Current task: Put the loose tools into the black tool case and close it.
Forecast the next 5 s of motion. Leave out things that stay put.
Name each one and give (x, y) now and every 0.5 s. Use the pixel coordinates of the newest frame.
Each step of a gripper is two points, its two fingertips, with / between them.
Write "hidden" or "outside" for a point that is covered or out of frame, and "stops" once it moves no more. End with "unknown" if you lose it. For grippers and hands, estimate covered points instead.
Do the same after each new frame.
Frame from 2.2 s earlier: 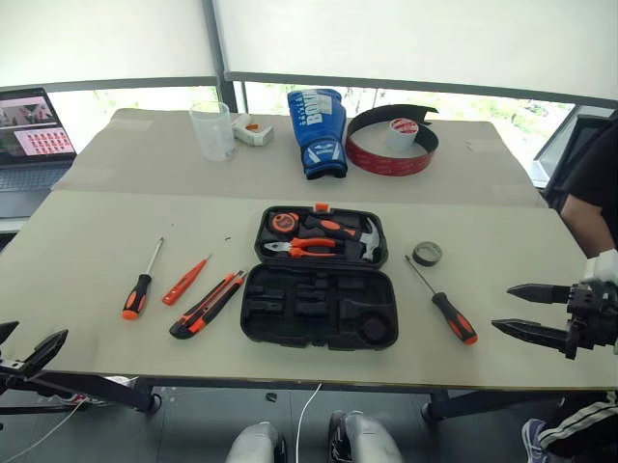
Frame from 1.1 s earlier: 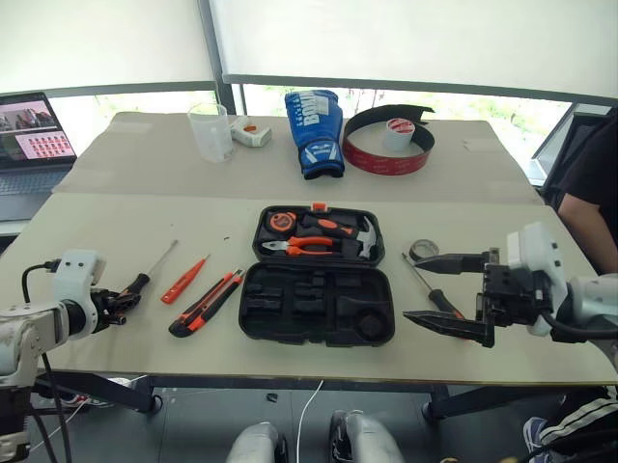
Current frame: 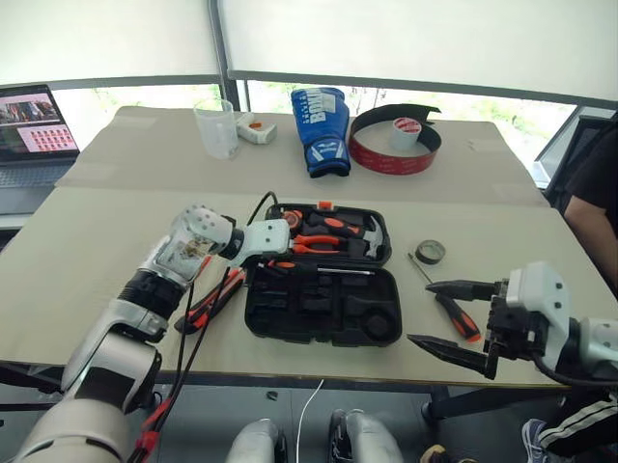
black and orange screwdriver: (448, 306) (448, 306) (448, 306) (448, 306) (448, 306) (453, 290) (415, 271) (346, 279) (344, 282) stops
small black tape roll: (430, 253) (430, 253) (430, 253) (430, 253) (430, 253) (436, 249) (446, 243) stops
left gripper: (291, 263)/(286, 276) (295, 261)/(287, 281) (307, 257)/(299, 277) (317, 265)/(313, 272) (315, 257)/(312, 278) (291, 249)/(290, 294) (263, 263)/(263, 308) (258, 264)/(258, 311) (259, 259)/(260, 305) (260, 257)/(261, 301) (250, 259)/(255, 302)
right gripper: (425, 287)/(407, 336) (425, 285)/(406, 333) (426, 284)/(406, 331) (431, 287)/(409, 331) (456, 298)/(427, 328) (482, 301)/(454, 312) (437, 283)/(426, 294) (372, 273)/(368, 293) (366, 267)/(362, 296) (348, 266)/(343, 294) (329, 272)/(328, 282)

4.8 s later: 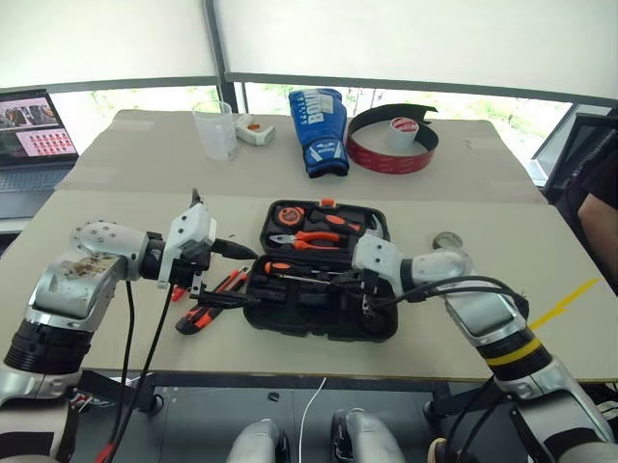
orange voltage tester pen: (185, 282) (185, 282) (187, 279) (189, 277) (201, 268) (268, 248) (295, 287) stops
left gripper: (259, 257)/(261, 301) (238, 262)/(247, 303) (213, 266)/(224, 294) (188, 270)/(201, 285) (195, 265)/(202, 273) (256, 244)/(258, 256) (287, 280)/(283, 290) (286, 264)/(277, 290) (292, 266)/(286, 284) (300, 279)/(296, 286) (280, 270)/(278, 278)
right gripper: (333, 277)/(331, 282) (323, 265)/(323, 284) (336, 266)/(331, 296) (350, 267)/(338, 309) (362, 275)/(347, 322) (381, 297)/(367, 344) (382, 290)/(363, 333) (382, 291)/(364, 332) (385, 289)/(366, 328) stops

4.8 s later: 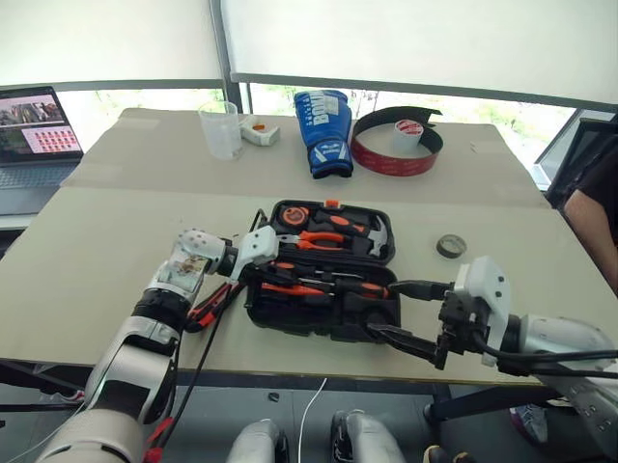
orange and black utility knife: (213, 303) (213, 303) (217, 301) (219, 296) (237, 273) (276, 276) (308, 310) (309, 313) stops
left gripper: (299, 281)/(295, 286) (251, 255)/(253, 266) (219, 278)/(232, 301) (206, 291)/(223, 313) (224, 271)/(231, 290) (257, 268)/(257, 293) (295, 289)/(290, 323) (291, 281)/(283, 316) (273, 289)/(269, 303) (279, 299)/(276, 305) (292, 304)/(289, 310)
right gripper: (388, 287)/(367, 325) (381, 283)/(364, 324) (370, 293)/(361, 341) (363, 306)/(358, 359) (368, 307)/(360, 361) (376, 305)/(365, 356) (382, 310)/(367, 359) (384, 313)/(368, 362) (383, 311)/(368, 360) stops

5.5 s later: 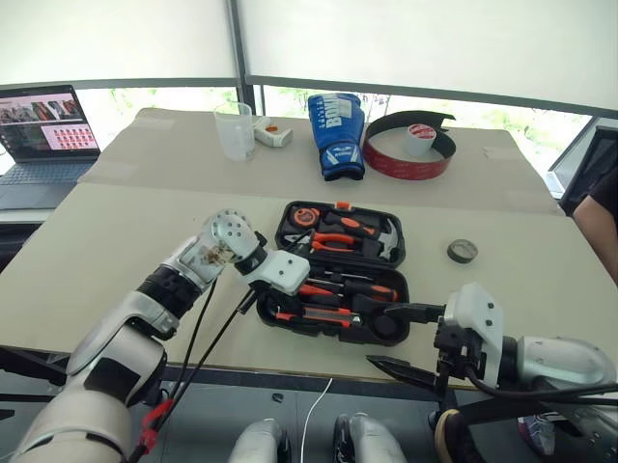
black and orange screwdriver: (311, 271) (311, 271) (311, 271) (308, 270) (306, 270) (306, 270) (306, 270) (306, 270) (306, 270) (306, 273) (307, 287)
black and orange screwdriver: (351, 287) (351, 287) (351, 287) (349, 286) (347, 286) (347, 286) (347, 286) (347, 286) (347, 286) (347, 288) (350, 303)
orange voltage tester pen: (300, 289) (300, 289) (300, 289) (297, 289) (295, 289) (295, 289) (295, 289) (295, 289) (295, 289) (296, 292) (297, 308)
orange and black utility knife: (315, 315) (315, 315) (315, 315) (310, 315) (307, 314) (307, 314) (307, 314) (307, 314) (307, 314) (308, 318) (310, 335)
small black tape roll: (460, 250) (460, 250) (460, 250) (456, 248) (449, 245) (426, 246) (394, 283) (379, 315) (379, 320) (382, 323) (388, 339)
black tool case: (332, 273) (332, 273) (332, 273) (329, 273) (326, 273) (326, 273) (326, 273) (326, 273) (326, 273) (327, 276) (330, 288)
left gripper: (305, 309)/(301, 314) (305, 300)/(302, 306) (310, 300)/(305, 308) (303, 260)/(299, 291) (290, 238)/(289, 284) (289, 253)/(286, 302) (295, 267)/(286, 318) (295, 266)/(287, 316) (262, 265)/(258, 291) (244, 270)/(243, 274) (250, 289)/(249, 293)
right gripper: (384, 311)/(366, 357) (384, 309)/(366, 354) (393, 305)/(375, 350) (440, 261)/(417, 293) (451, 238)/(434, 256) (419, 248)/(412, 259) (388, 290)/(381, 301) (373, 313)/(371, 350) (397, 297)/(398, 325) (418, 288)/(417, 291) (413, 302)/(412, 306)

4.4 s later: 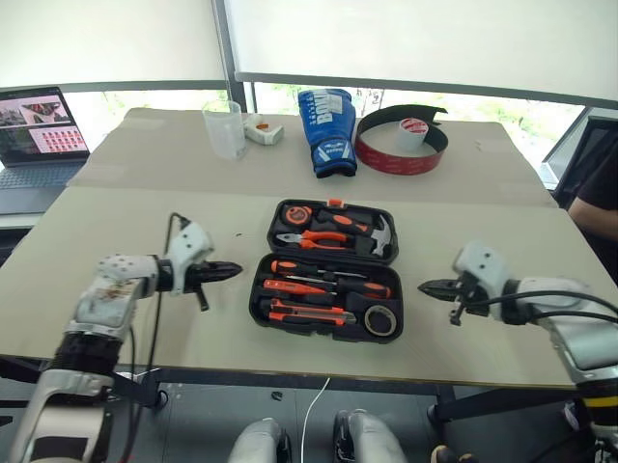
black and orange screwdriver: (306, 270) (307, 285) (308, 296) (308, 297) (307, 298) (304, 297) (304, 297) (304, 288) (303, 270) (300, 277) (297, 279)
black and orange screwdriver: (347, 286) (349, 300) (351, 312) (352, 313) (352, 314) (348, 313) (348, 313) (347, 302) (345, 283) (340, 292) (336, 296)
orange voltage tester pen: (295, 289) (297, 305) (298, 317) (299, 319) (298, 321) (295, 319) (295, 319) (295, 309) (293, 290) (288, 295) (284, 296)
orange and black utility knife: (307, 314) (309, 332) (311, 345) (311, 347) (311, 349) (308, 347) (308, 347) (308, 336) (306, 314) (298, 321) (294, 323)
small black tape roll: (380, 320) (386, 336) (391, 348) (392, 350) (392, 352) (387, 349) (387, 349) (385, 337) (380, 315) (372, 327) (368, 331)
black tool case: (326, 273) (330, 286) (332, 296) (333, 297) (332, 299) (327, 297) (327, 297) (327, 283) (326, 255) (323, 262) (321, 271)
left gripper: (242, 266)/(241, 270) (249, 285)/(248, 289) (245, 292)/(247, 299) (235, 260)/(242, 272) (270, 244)/(269, 250) (264, 244)/(263, 250) (263, 245)/(262, 251) (263, 234)/(262, 240) (258, 214)/(258, 220) (256, 221)/(256, 227) (250, 230)/(250, 236)
right gripper: (419, 286)/(418, 288) (414, 299)/(413, 303) (417, 303)/(414, 313) (424, 272)/(414, 289) (393, 250)/(392, 255) (393, 248)/(392, 252) (391, 248)/(390, 253) (393, 238)/(392, 243) (396, 217)/(396, 223) (399, 233)/(398, 239) (400, 249)/(399, 255)

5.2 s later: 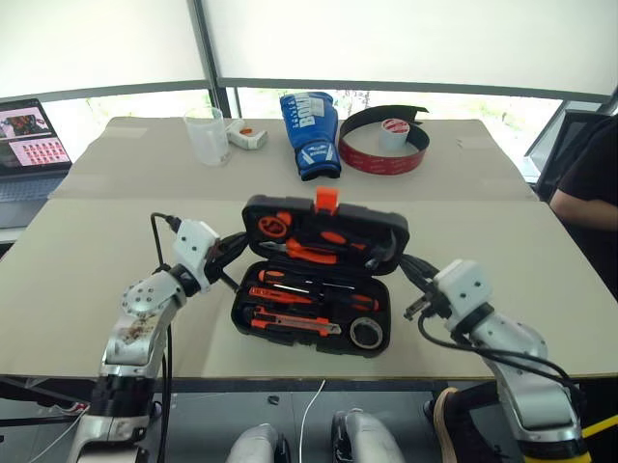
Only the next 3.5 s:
black tool case: (320, 275) (320, 305) (328, 308) (334, 286) (338, 283) (337, 284) (335, 282) (332, 280)
left gripper: (247, 233)/(248, 240) (178, 253)/(193, 268) (239, 243)/(238, 248) (268, 262)/(267, 266) (291, 253)/(289, 258) (318, 274)/(315, 279) (327, 278)/(324, 283) (331, 275)/(328, 281)
right gripper: (401, 256)/(399, 261) (426, 314)/(417, 337) (405, 375)/(404, 381) (401, 297)/(400, 301) (400, 310)/(399, 314) (387, 313)/(385, 317) (379, 310)/(377, 314) (373, 306)/(372, 310)

